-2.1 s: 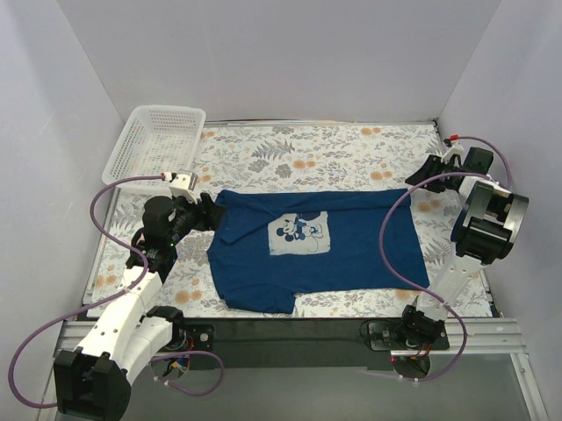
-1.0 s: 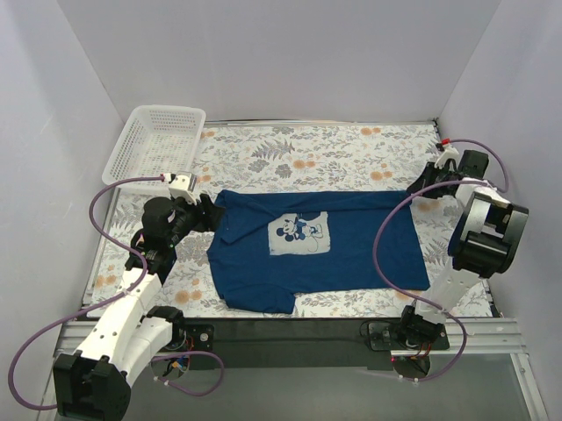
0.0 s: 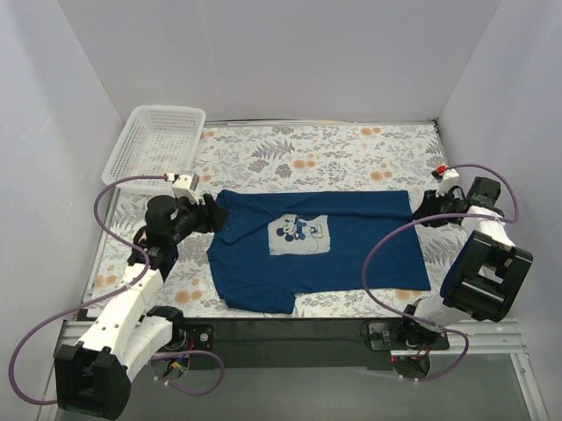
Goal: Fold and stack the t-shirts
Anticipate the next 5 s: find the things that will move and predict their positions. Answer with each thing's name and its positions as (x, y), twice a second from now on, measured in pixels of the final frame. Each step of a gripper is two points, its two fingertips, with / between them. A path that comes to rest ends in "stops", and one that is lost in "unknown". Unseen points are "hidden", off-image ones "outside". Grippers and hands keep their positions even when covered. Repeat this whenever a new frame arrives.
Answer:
robot's left gripper: (223, 215)/(232, 208) (235, 237)/(241, 223) (247, 212)/(260, 204) (252, 215)/(262, 211) (258, 214)/(258, 214) (260, 224)/(260, 224) (264, 242)/(264, 242) (268, 248)/(273, 246) (251, 228)/(268, 218) (227, 204)/(232, 191) (223, 198)/(226, 187)
robot's right gripper: (412, 214)/(417, 213) (382, 219)/(387, 216) (381, 219)/(385, 216) (381, 219)/(385, 216) (381, 219)/(385, 217) (382, 219)/(386, 217) (383, 219)/(387, 217) (383, 219)/(387, 217) (384, 219)/(389, 217) (391, 217)/(396, 215) (394, 212)/(400, 211)

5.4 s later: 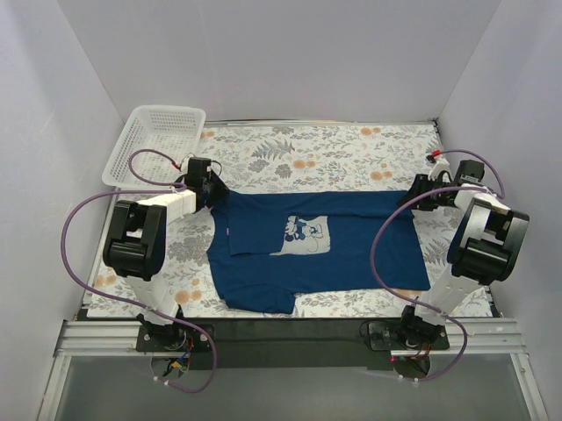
navy blue cartoon-print t-shirt: (313, 247) (313, 247) (313, 247) (313, 247) (313, 247) (313, 247) (313, 247) (313, 247) (314, 244) (325, 231) (332, 224)
robot's left gripper: (225, 194)/(227, 186) (227, 187)/(227, 187) (222, 194)/(222, 194) (220, 201)/(222, 195) (218, 195)/(226, 179) (217, 244)/(223, 218) (215, 241)/(221, 215) (214, 237)/(220, 211) (214, 238)/(219, 213) (218, 240)/(224, 215) (227, 229)/(229, 213)
robot's right gripper: (398, 202)/(404, 203) (400, 198)/(405, 199) (400, 197)/(406, 198) (400, 197)/(406, 198) (394, 215)/(404, 204) (396, 236)/(405, 223) (404, 194)/(418, 193) (401, 191)/(409, 191) (404, 187)/(404, 187) (405, 158)/(408, 158) (405, 159)/(420, 156)

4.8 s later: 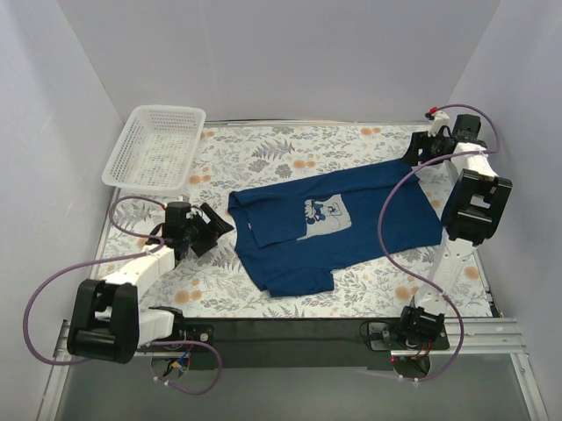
navy blue cartoon-print t-shirt: (332, 224) (332, 224) (332, 223) (326, 219) (320, 215) stops
robot's left gripper: (226, 241)/(228, 221) (230, 206)/(232, 196) (238, 197)/(239, 194) (233, 186)/(233, 186) (230, 179)/(235, 173) (213, 190)/(224, 171) (221, 237)/(225, 217) (214, 238)/(217, 219) (214, 239)/(217, 219) (223, 241)/(227, 220) (260, 277)/(274, 263)
robot's right gripper: (404, 159)/(417, 157) (397, 180)/(411, 175) (391, 187)/(404, 182) (395, 188)/(407, 183) (394, 201)/(406, 193) (381, 248)/(385, 229) (320, 285)/(318, 268) (298, 280)/(299, 268) (281, 265)/(281, 265) (299, 224)/(302, 223) (311, 222)/(313, 216)

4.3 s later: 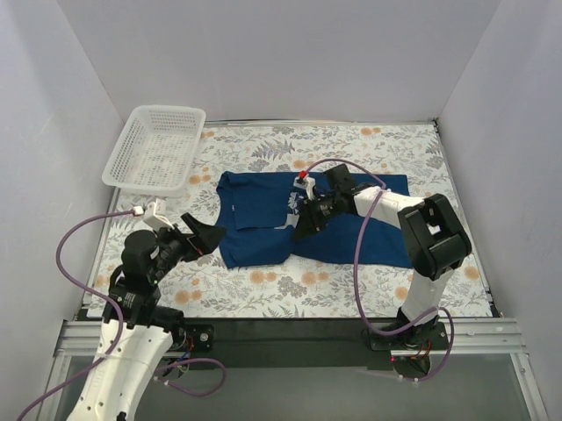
robot's left gripper: (217, 240)/(221, 219) (250, 268)/(259, 252) (262, 270)/(277, 260) (266, 257)/(266, 257) (272, 232)/(274, 231) (269, 221)/(275, 218) (268, 255)/(274, 252) (265, 248)/(272, 244) (262, 243)/(268, 240) (265, 240)/(265, 240) (271, 235)/(271, 235)
robot's right gripper: (291, 238)/(293, 236) (302, 220)/(304, 215) (327, 223)/(329, 218) (330, 232)/(331, 227) (330, 233)/(331, 227) (330, 234)/(332, 228) (332, 234)/(334, 228) (336, 233)/(338, 227) (337, 232)/(339, 227) (338, 232)/(341, 226) (372, 237)/(376, 229)

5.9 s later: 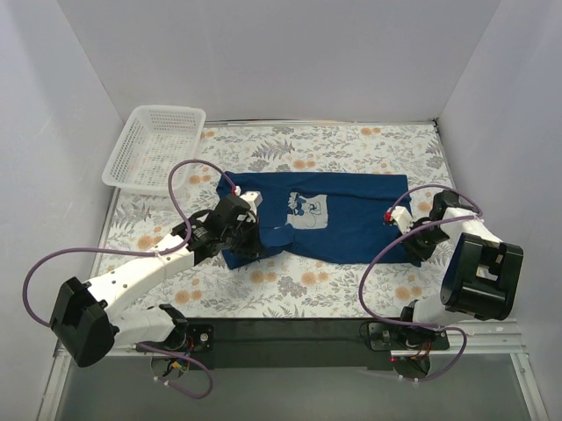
navy blue cartoon-print t-shirt: (318, 218) (316, 221) (310, 226) (310, 226) (310, 226) (310, 226) (310, 226) (310, 225) (311, 224) stops
robot's left gripper: (269, 253)/(269, 253) (263, 280)/(264, 279) (253, 291)/(265, 276) (269, 318)/(288, 320) (249, 314)/(265, 316) (248, 316)/(260, 317) (254, 314)/(258, 314) (267, 310)/(267, 310) (280, 298)/(280, 298) (284, 284)/(284, 284) (279, 273)/(279, 273)
robot's right gripper: (408, 259)/(409, 257) (409, 252)/(409, 252) (403, 253)/(404, 251) (397, 254)/(399, 251) (397, 254)/(398, 250) (396, 253)/(397, 250) (396, 253)/(398, 250) (403, 257)/(405, 252) (410, 273)/(413, 263) (414, 248)/(414, 248) (401, 236)/(403, 233)

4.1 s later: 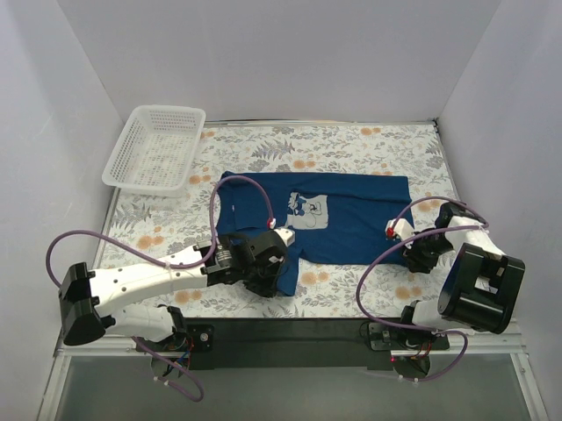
robot's left gripper: (280, 295)/(280, 295) (283, 278)/(283, 278) (279, 272)/(279, 272) (280, 272)/(280, 272) (280, 273)/(280, 273) (278, 270)/(278, 270) (261, 254)/(261, 254) (262, 257)/(262, 257) (259, 246)/(259, 246) (251, 233)/(251, 233) (247, 249)/(247, 249)
robot's right gripper: (411, 269)/(413, 262) (414, 233)/(414, 233) (403, 228)/(406, 224) (407, 222)/(413, 215) (401, 229)/(406, 224) (411, 218)/(411, 218) (428, 229)/(428, 229) (422, 233)/(422, 233) (420, 230)/(420, 230) (419, 223)/(419, 223) (427, 220)/(427, 220)

